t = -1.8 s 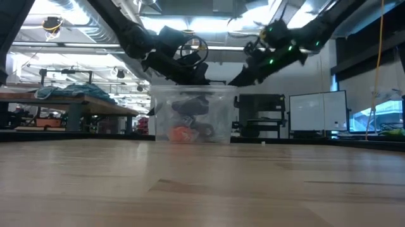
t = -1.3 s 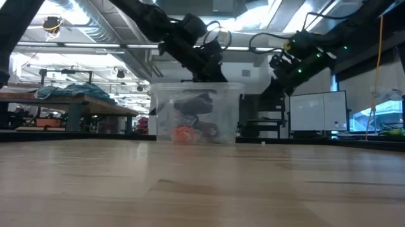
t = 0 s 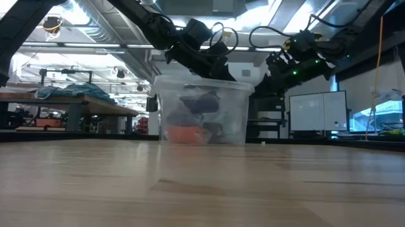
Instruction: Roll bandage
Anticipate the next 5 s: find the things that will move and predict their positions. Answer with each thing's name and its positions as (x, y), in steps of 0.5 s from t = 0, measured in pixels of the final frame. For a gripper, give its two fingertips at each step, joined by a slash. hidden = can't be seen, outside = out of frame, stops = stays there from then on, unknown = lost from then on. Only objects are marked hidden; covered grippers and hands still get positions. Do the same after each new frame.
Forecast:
clear plastic storage bin: (203, 110) (199, 110) (199, 107) (196, 110) (196, 110) (201, 109) (212, 103) (214, 99) (217, 97) (225, 94) (228, 93)
left gripper: (240, 86)/(234, 88) (238, 86)/(232, 87) (239, 86)/(233, 87) (221, 76)/(216, 78) (182, 79)/(178, 78) (165, 82)/(160, 81) (183, 71)/(177, 69) (183, 63)/(176, 62) (180, 56)/(172, 55) (179, 44)/(172, 43) (190, 41)/(182, 40)
right gripper: (248, 94)/(251, 98) (243, 94)/(246, 98) (244, 93)/(247, 96) (250, 80)/(252, 84) (246, 71)/(248, 77) (251, 91)/(254, 94) (268, 80)/(272, 84) (290, 85)/(294, 89) (302, 84)/(305, 91) (307, 67)/(308, 81) (281, 77)/(286, 91)

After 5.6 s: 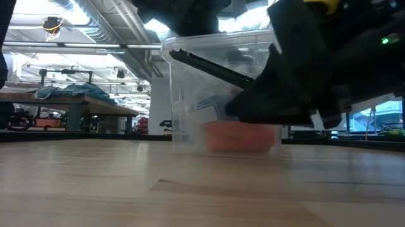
clear plastic storage bin: (228, 93) (234, 92) (236, 91) (238, 89) (240, 88) (240, 85) (235, 84) (210, 85) (209, 84) (213, 81) (209, 90)
left gripper: (211, 44)/(202, 44) (215, 43)/(206, 43) (216, 40)/(207, 40) (217, 38)/(208, 38) (218, 35)/(209, 35) (218, 33)/(209, 33) (214, 31)/(205, 31) (196, 28)/(187, 28) (177, 30)/(168, 30) (152, 50)/(145, 50) (148, 63)/(140, 62)
right gripper: (225, 108)/(240, 119) (232, 73)/(246, 86) (238, 67)/(250, 79) (244, 62)/(255, 73) (250, 56)/(259, 67) (251, 51)/(257, 60) (252, 47)/(256, 57) (264, 37)/(269, 51) (283, 30)/(289, 32) (279, 55)/(285, 56) (280, 77)/(287, 79)

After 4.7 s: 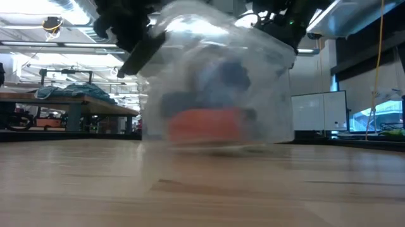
clear plastic storage bin: (215, 79) (207, 94) (206, 94) (206, 94) (209, 95) (213, 95) (209, 95) (215, 92) (248, 92) (270, 100) (267, 103)
left gripper: (144, 61)/(137, 59) (143, 61)/(135, 60) (116, 59)/(112, 61) (116, 99)/(112, 100) (126, 82)/(121, 83) (135, 65)/(130, 67) (133, 64)/(128, 66) (146, 73)/(140, 74) (152, 55)/(149, 61) (148, 53)/(145, 61) (165, 83)/(161, 88)
right gripper: (280, 64)/(287, 66) (267, 71)/(273, 74) (213, 37)/(220, 39) (210, 47)/(217, 49) (196, 43)/(203, 46) (182, 38)/(189, 43) (165, 48)/(172, 52) (151, 50)/(158, 56) (146, 62)/(151, 69) (174, 34)/(179, 40) (235, 51)/(242, 54)

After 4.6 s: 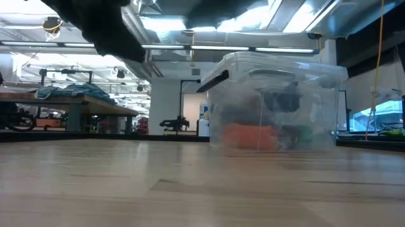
clear plastic storage bin: (273, 103) (265, 103) (244, 102) (244, 102) (246, 102) (243, 103) (243, 103) (249, 103) stops
left gripper: (146, 54)/(142, 62) (170, 90)/(166, 95) (175, 98)/(171, 102) (181, 73)/(177, 78) (182, 68)/(178, 73) (161, 85)/(156, 90) (173, 99)/(169, 103) (189, 92)/(186, 97) (189, 84)/(186, 89) (185, 82)/(182, 86) (180, 79)/(176, 83)
right gripper: (184, 23)/(189, 28) (248, 58)/(255, 61) (234, 62)/(242, 64) (223, 60)/(231, 63) (210, 58)/(218, 61) (204, 58)/(212, 62) (203, 59)/(210, 62) (204, 59)/(211, 62) (203, 59)/(210, 63) (200, 60)/(207, 63) (199, 60)/(207, 63)

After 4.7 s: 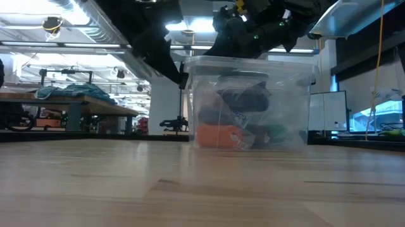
clear plastic storage bin: (250, 103) (253, 103) (255, 103) (256, 103) (255, 103) (228, 112) stops
left gripper: (184, 81)/(180, 84) (177, 78)/(173, 82) (171, 75)/(166, 79) (191, 68)/(186, 71) (226, 61)/(219, 62) (202, 81)/(197, 82) (203, 82)/(199, 84) (192, 40)/(189, 45) (164, 42)/(161, 47) (135, 44)/(133, 49) (111, 47)/(110, 52)
right gripper: (199, 60)/(206, 63) (200, 59)/(207, 63) (201, 59)/(208, 62) (228, 60)/(236, 63) (268, 63)/(275, 66) (240, 79)/(246, 82) (239, 86)/(244, 88) (248, 52)/(251, 59) (272, 53)/(274, 59) (296, 55)/(298, 60) (315, 55)/(316, 60)

